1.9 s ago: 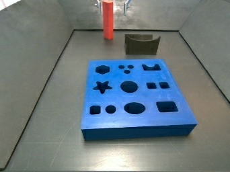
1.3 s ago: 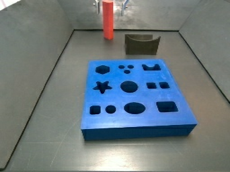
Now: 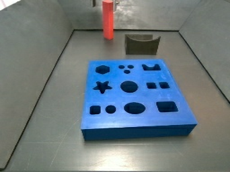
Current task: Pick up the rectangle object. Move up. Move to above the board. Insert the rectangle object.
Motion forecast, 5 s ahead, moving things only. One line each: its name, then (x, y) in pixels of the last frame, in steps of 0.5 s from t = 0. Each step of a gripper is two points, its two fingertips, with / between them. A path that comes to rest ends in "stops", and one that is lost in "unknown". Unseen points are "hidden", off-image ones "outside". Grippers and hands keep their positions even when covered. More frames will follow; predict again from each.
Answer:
red rectangular block: (108, 20) (108, 20) (108, 20) (108, 20) (108, 20) (108, 20) (108, 20) (107, 20) (109, 18) (110, 16) (111, 14)
gripper: (114, 11)/(96, 8) (115, 8)/(98, 5) (117, 10)/(100, 6) (113, 12)/(105, 10) stops

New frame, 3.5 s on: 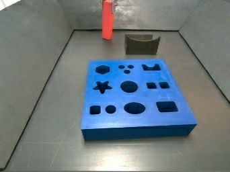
red rectangular block: (107, 20) (109, 18) (110, 16) (111, 14) (112, 12) (113, 11) (114, 9) (115, 4) (116, 1) hidden (109, 3)
gripper: (113, 13)/(106, 11) (113, 13)/(106, 11) (113, 13)/(106, 11) (113, 13)/(106, 11) (113, 13)/(106, 11) (117, 2)/(109, 2) outside outside outside outside outside

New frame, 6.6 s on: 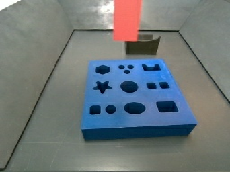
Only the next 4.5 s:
red rectangular block: (127, 17) (143, 25) (159, 32) (172, 39) (181, 47) (185, 62) (188, 65) (189, 72) (186, 76) (183, 79)
gripper: outside outside outside (190, 10)/(163, 12) (196, 32)/(170, 35) (198, 51)/(173, 54) (200, 55)/(176, 57) (206, 58)/(183, 60) (198, 62)/(175, 64) (194, 69)/(173, 71)

